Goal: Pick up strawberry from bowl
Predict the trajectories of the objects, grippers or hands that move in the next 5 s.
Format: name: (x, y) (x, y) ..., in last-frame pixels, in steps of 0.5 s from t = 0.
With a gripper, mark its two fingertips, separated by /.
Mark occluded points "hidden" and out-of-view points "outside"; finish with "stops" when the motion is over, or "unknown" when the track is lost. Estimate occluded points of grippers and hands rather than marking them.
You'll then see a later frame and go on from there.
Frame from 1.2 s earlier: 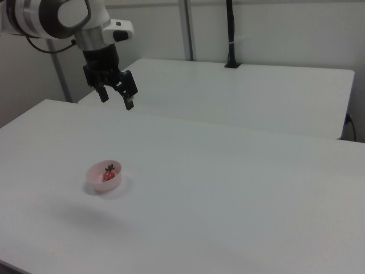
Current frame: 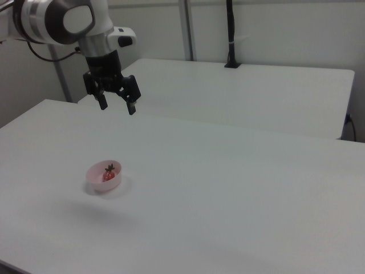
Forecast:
red strawberry: (108, 175) (108, 175) (108, 175) (108, 175) (107, 176) (103, 181) (100, 184) (100, 183) (98, 182) stops
gripper: (132, 113)/(107, 109) (122, 132)/(95, 131) (113, 154)/(89, 152) (116, 168)/(95, 166) (118, 175)/(97, 174) (112, 178)/(104, 177) (112, 176)/(105, 175) (113, 174)/(93, 171) (108, 180)/(92, 174) (105, 187)/(95, 183) (104, 186)/(97, 184)

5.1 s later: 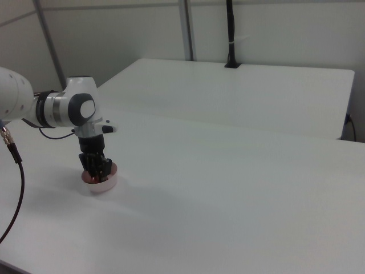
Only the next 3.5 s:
red strawberry: (96, 180) (107, 186) (117, 192) (128, 198) (133, 217) (135, 224) stops
gripper: (104, 186)/(97, 183) (107, 177)/(100, 174) (113, 171)/(105, 169) (137, 202)/(127, 201) (140, 217)/(131, 217) (150, 206)/(128, 206) (139, 159)/(117, 156) (118, 116)/(96, 111)

